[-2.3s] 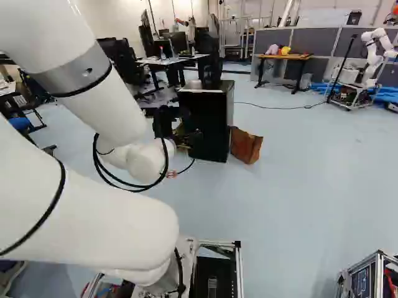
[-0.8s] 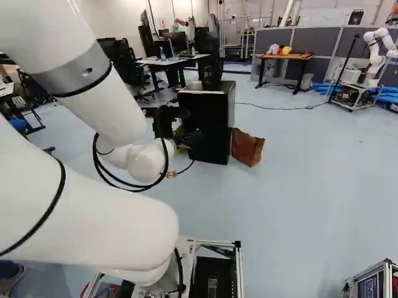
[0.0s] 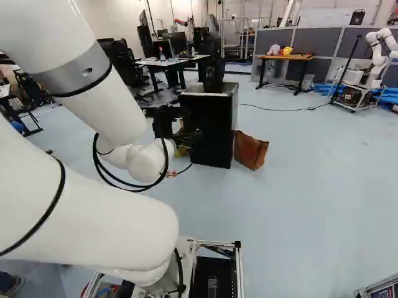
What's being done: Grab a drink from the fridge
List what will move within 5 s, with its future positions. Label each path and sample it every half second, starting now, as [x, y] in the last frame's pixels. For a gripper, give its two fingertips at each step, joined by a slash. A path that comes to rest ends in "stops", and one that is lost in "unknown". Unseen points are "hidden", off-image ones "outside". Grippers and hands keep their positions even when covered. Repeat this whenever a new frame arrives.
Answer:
black mini fridge door: [208, 131] [210, 133] [214, 137] [219, 140] [220, 143] [217, 146] [213, 149] [211, 153] [212, 159] [213, 161] [218, 162]

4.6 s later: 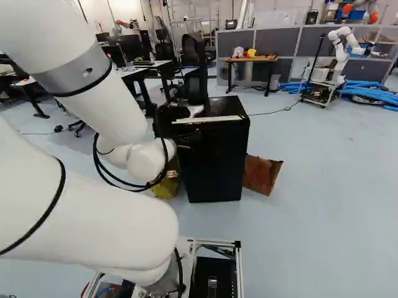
black mini fridge door: [213, 161] [219, 162] [222, 162] stops
black gripper with orange fingertips: [169, 127]/[199, 132] [169, 127]/[199, 132] [169, 127]/[199, 132] [167, 128]/[197, 133] [164, 130]/[193, 135] [160, 131]/[190, 136] [160, 133]/[188, 138] [160, 134]/[186, 141] [161, 135]/[186, 142] [165, 134]/[187, 142] [168, 134]/[188, 141]

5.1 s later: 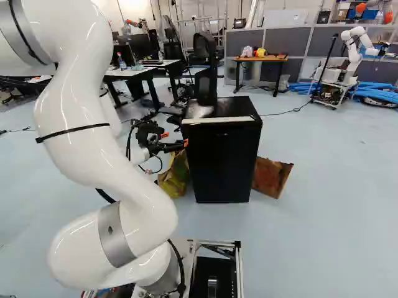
black gripper with orange fingertips: [169, 133]/[188, 141] [171, 131]/[189, 139] [171, 130]/[189, 138] [172, 130]/[189, 138] [173, 129]/[190, 138] [174, 128]/[191, 137] [175, 127]/[191, 136] [177, 125]/[193, 135] [179, 124]/[195, 135] stops

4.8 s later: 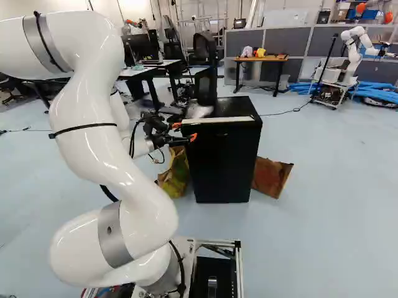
black mini fridge door: [222, 162] [222, 162] [222, 162] [222, 163] [222, 165] [222, 166] [222, 168] [223, 171] [225, 174] [228, 177] [231, 180]
black gripper with orange fingertips: [181, 124]/[197, 135] [182, 124]/[198, 135] [183, 124]/[199, 135] [184, 126]/[200, 138] [185, 128]/[201, 142] [186, 131]/[202, 145] [187, 135]/[203, 150] [188, 140]/[206, 155] [192, 145]/[209, 161] [198, 151]/[214, 168] [207, 154]/[219, 175]

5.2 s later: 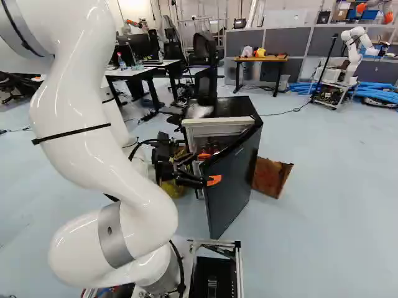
black mini fridge door: [232, 181] [235, 184] [238, 187] [241, 190] [245, 192] [251, 194] [257, 195] [265, 196] [272, 196] [277, 195] [277, 195]
black gripper with orange fingertips: [211, 155]/[221, 178] [220, 158]/[225, 184] [228, 161]/[228, 190] [237, 166]/[230, 197] [245, 170]/[232, 201] [254, 171]/[237, 201] [263, 168]/[244, 196] [271, 165]/[252, 191] [279, 161]/[259, 187] [282, 160]/[263, 185] [279, 157]/[265, 184]

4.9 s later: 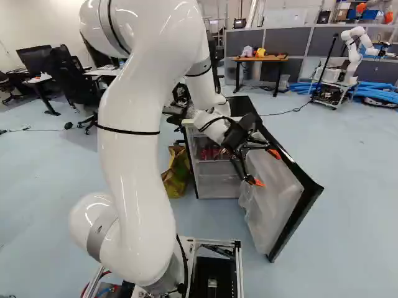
black gripper with orange fingertips: [280, 159]/[264, 186] [272, 151]/[268, 179] [257, 144]/[263, 170] [244, 140]/[257, 162] [229, 136]/[250, 153] [215, 134]/[240, 145] [202, 136]/[228, 145] [191, 140]/[218, 146] [187, 145]/[215, 150] [189, 150]/[218, 154] [193, 153]/[222, 157]

